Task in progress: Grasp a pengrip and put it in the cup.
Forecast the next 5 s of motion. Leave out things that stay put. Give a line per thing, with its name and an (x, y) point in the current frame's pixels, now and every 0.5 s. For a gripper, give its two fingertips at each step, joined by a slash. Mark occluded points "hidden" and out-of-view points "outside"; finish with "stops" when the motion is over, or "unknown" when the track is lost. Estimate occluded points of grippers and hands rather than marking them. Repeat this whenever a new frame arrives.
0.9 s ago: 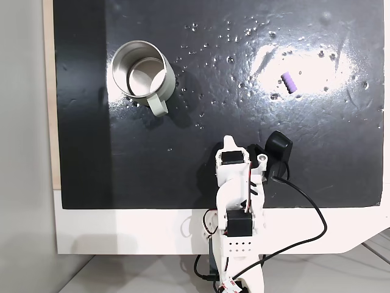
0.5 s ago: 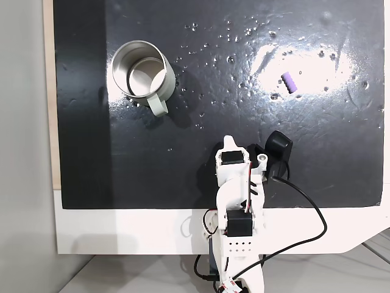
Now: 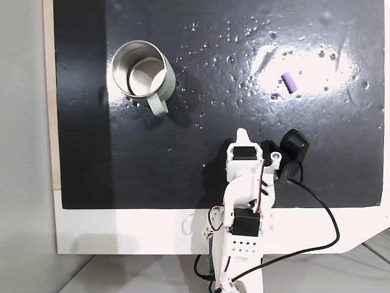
purple pen grip: (289, 82) (289, 82) (289, 82) (289, 82) (289, 82) (289, 82) hidden (257, 64) hidden hidden hidden
gripper: (250, 130)/(250, 130) (254, 97)/(254, 97) (283, 83)/(283, 83) (299, 78)/(306, 70) (294, 85)/(303, 74) (291, 89)/(299, 78) (292, 91)/(293, 90) (282, 77)/(283, 76) (207, 57)/(207, 56) (140, 70)/(140, 69) (136, 69)/(131, 49)

